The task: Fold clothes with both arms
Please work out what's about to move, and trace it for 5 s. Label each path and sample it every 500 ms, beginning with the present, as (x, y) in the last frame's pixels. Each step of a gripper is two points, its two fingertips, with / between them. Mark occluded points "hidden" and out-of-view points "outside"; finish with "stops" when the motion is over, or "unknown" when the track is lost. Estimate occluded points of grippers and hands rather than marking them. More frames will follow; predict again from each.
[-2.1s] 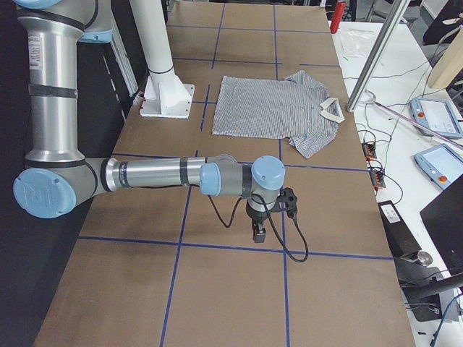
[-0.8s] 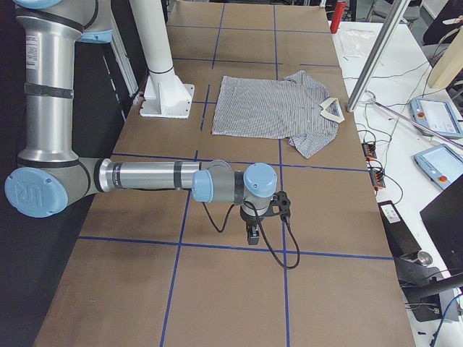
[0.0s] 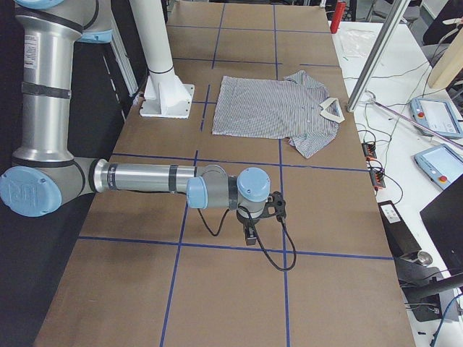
robot's right gripper: (245, 214)/(249, 239) (245, 212)/(248, 236) (256, 196)/(257, 218) (283, 165)/(283, 183) (301, 145)/(299, 160) (307, 145)/(305, 159) (307, 151)/(305, 160) (306, 155)/(306, 157) (310, 139)/(310, 139) (311, 118)/(311, 118) (315, 117)/(315, 118)

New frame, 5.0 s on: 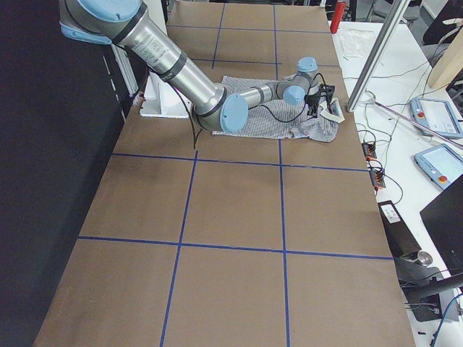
robot's left gripper: outside outside (281, 20)/(281, 24) (293, 46)/(295, 51) (300, 62)/(303, 67) (303, 68)/(305, 73) (302, 70)/(304, 74) (301, 71)/(302, 75) (302, 73)/(302, 73) (305, 70)/(305, 71) (306, 76)/(306, 77)
robot's right gripper: (315, 117)/(315, 118) (314, 110)/(312, 117) (312, 106)/(308, 120) (302, 124)/(298, 140) (295, 135)/(292, 152) (293, 137)/(290, 154) (294, 135)/(291, 153) stops

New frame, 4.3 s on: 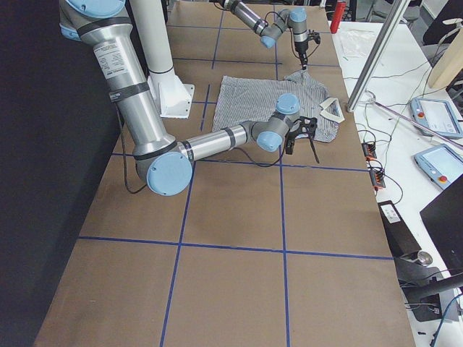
robot's left gripper: (304, 71)/(304, 71) (306, 73)/(306, 73) (307, 82)/(307, 82) (310, 85)/(310, 86) (309, 88)/(309, 88) (303, 87)/(305, 90) (276, 79)/(277, 82) (262, 69)/(263, 72) stops
robot's right gripper: (294, 135)/(291, 152) (292, 131)/(289, 149) (291, 135)/(288, 153) (291, 137)/(288, 154) (290, 137)/(287, 155) (285, 132)/(280, 148) (248, 125)/(241, 140) (226, 124)/(218, 136) (220, 124)/(213, 135) (219, 126)/(212, 136) (217, 130)/(213, 135)

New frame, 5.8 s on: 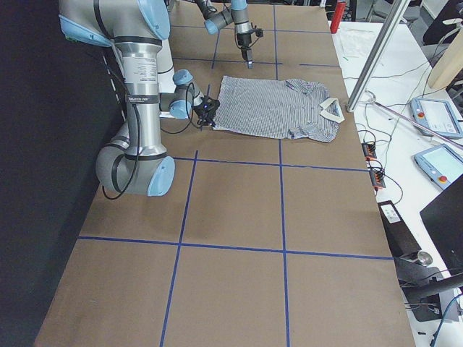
striped polo shirt: (277, 108) (277, 108) (277, 108) (277, 108) (277, 108) (277, 108) (271, 107) (264, 105) (260, 104) (265, 105) (270, 107)
robot's left gripper: (248, 68)/(251, 70) (228, 73)/(231, 76) (226, 74)/(228, 79) (226, 75)/(228, 79) (226, 76)/(228, 79) (224, 78)/(225, 79) (223, 77)/(223, 77) (218, 69)/(218, 69) (204, 60)/(204, 60) (207, 54)/(207, 54) (236, 60)/(236, 60)
robot's right gripper: (214, 126)/(214, 126) (214, 125)/(214, 126) (214, 125)/(214, 126) (214, 125)/(214, 126) (214, 125)/(214, 126) (214, 125)/(214, 125) (214, 125)/(214, 125) (209, 121)/(209, 121) (197, 116)/(197, 116) (206, 111)/(206, 111) (235, 113)/(235, 113)

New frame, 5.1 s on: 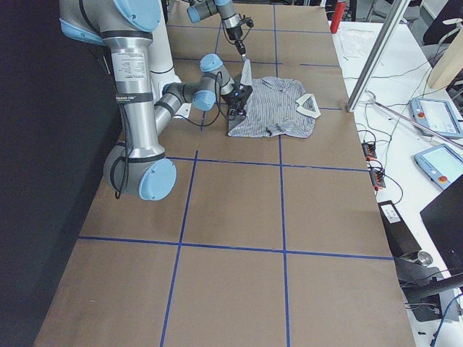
striped polo shirt: (271, 107) (277, 107) (281, 107) stops
robot's left gripper: (246, 62)/(246, 62) (271, 61)/(271, 61) (285, 67)/(285, 67) (288, 71)/(288, 72) stops
robot's right gripper: (246, 115)/(245, 116) (283, 123)/(283, 124) (299, 127)/(299, 127) (306, 128)/(306, 128) (307, 128)/(307, 128) (307, 129)/(306, 131) (303, 122)/(299, 129) (278, 120)/(273, 128) (266, 122)/(258, 131) (260, 127)/(253, 136) (259, 130)/(253, 137)

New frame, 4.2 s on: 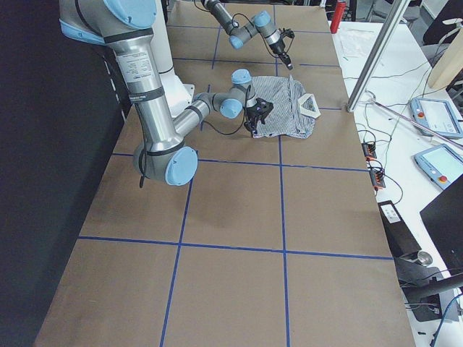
striped polo shirt: (282, 108) (282, 108) (282, 108) (282, 108) (277, 109) (243, 119) (233, 121) (226, 123) stops
robot's left gripper: (290, 70)/(292, 71) (290, 70)/(291, 71) (290, 70)/(291, 71) (290, 70)/(291, 71) (290, 70)/(291, 71) (287, 72)/(288, 73) (273, 70)/(277, 68) (246, 73)/(251, 74) (233, 79)/(237, 83) (226, 82)/(230, 87) (225, 84)/(229, 89)
robot's right gripper: (263, 125)/(256, 134) (259, 128)/(252, 137) (258, 131)/(254, 137) (257, 133)/(257, 133) (245, 127)/(244, 127) (202, 125)/(202, 125) (178, 124)/(175, 126) (196, 118)/(184, 128) (230, 110)/(217, 123) (233, 110)/(221, 123) (233, 111)/(221, 123)

